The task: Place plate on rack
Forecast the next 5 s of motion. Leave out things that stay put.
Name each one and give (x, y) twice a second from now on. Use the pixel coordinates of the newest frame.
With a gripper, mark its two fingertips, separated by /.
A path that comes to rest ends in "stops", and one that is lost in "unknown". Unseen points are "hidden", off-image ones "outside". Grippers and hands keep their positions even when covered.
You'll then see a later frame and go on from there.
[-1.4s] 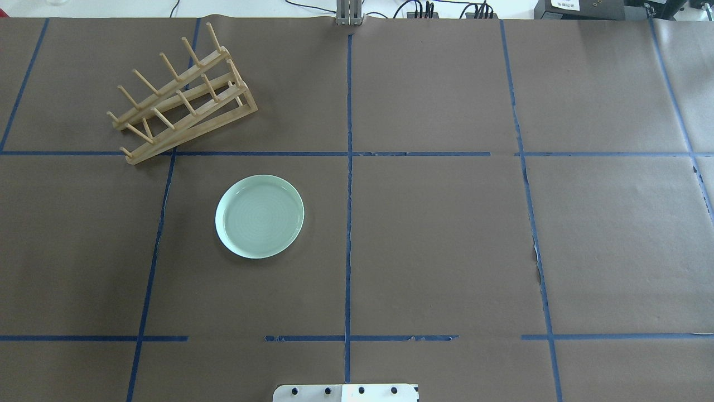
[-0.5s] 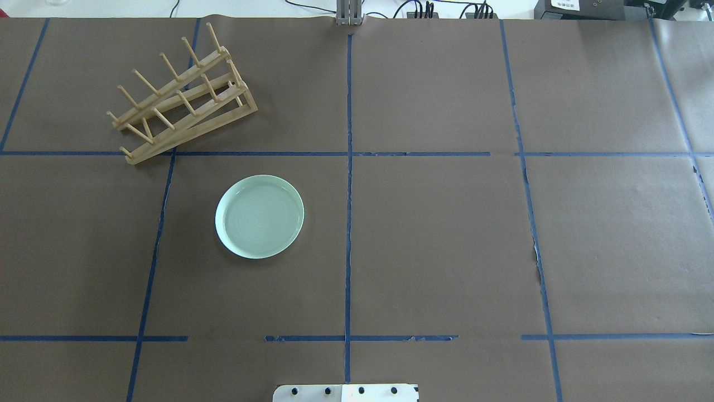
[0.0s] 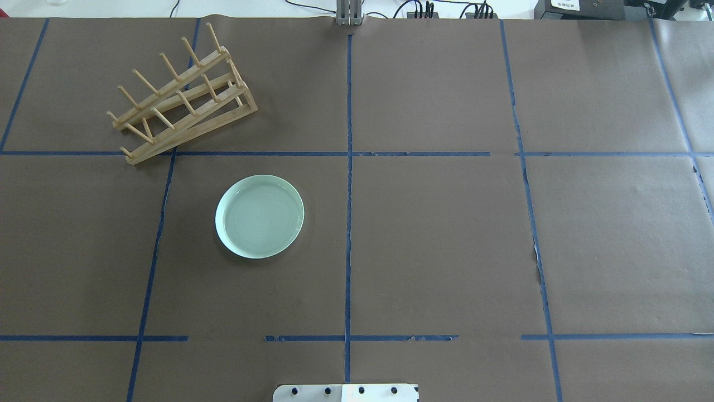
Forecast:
pale green plate: (260, 217) (260, 217) (260, 217) (260, 217) (260, 217) (259, 217) (258, 216) (257, 216) (251, 220) (234, 217) (182, 134)
robot's left gripper: outside (91, 100)/(146, 98) (206, 163)/(256, 162) (260, 203)/(303, 201) (276, 210)/(316, 208) (281, 215)/(317, 213) (284, 220)/(318, 218) (292, 221)/(311, 220) (301, 218)/(303, 218) (280, 205)/(282, 205) (227, 110)/(228, 109)

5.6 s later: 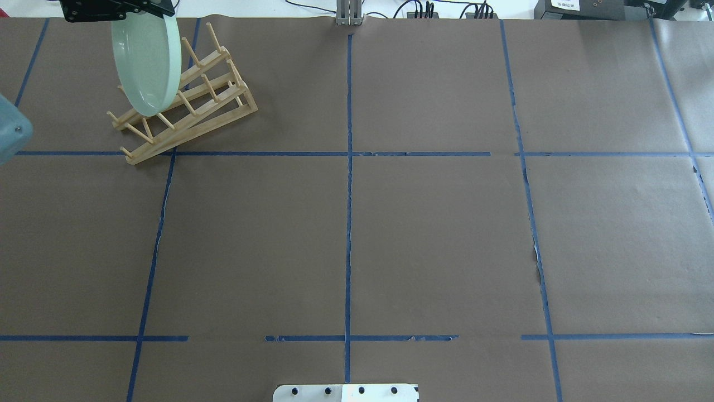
pale green plate: (147, 54) (139, 58) (134, 55) (174, 3) (186, 8) (193, 28) (194, 36) stops
robot's left gripper: (169, 12)/(170, 11) (129, 24)/(129, 22) (117, 3)/(116, 2) outside outside outside (174, 3)/(174, 2) (176, 6)/(176, 5) (176, 2)/(176, 1) stops

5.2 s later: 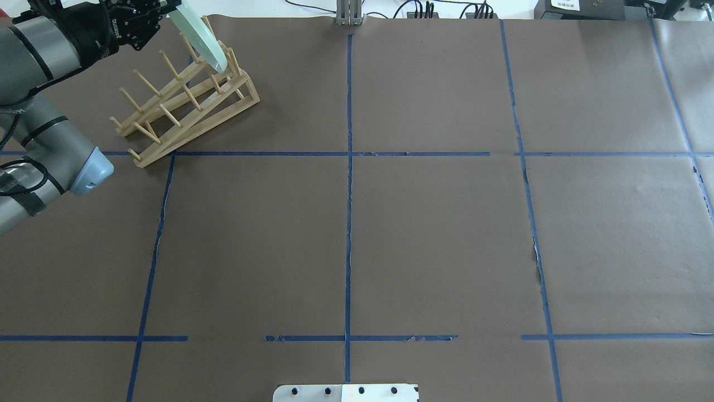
pale green plate: (197, 33) (198, 35) (199, 36) (201, 40) (203, 47) (206, 51) (209, 48) stops
robot's left gripper: (178, 0)/outside outside outside (184, 6)/(185, 4) (188, 13)/(189, 11) (185, 28)/outside (174, 28)/outside (114, 33)/(146, 19) (22, 28)/(67, 29) outside/(24, 55) outside

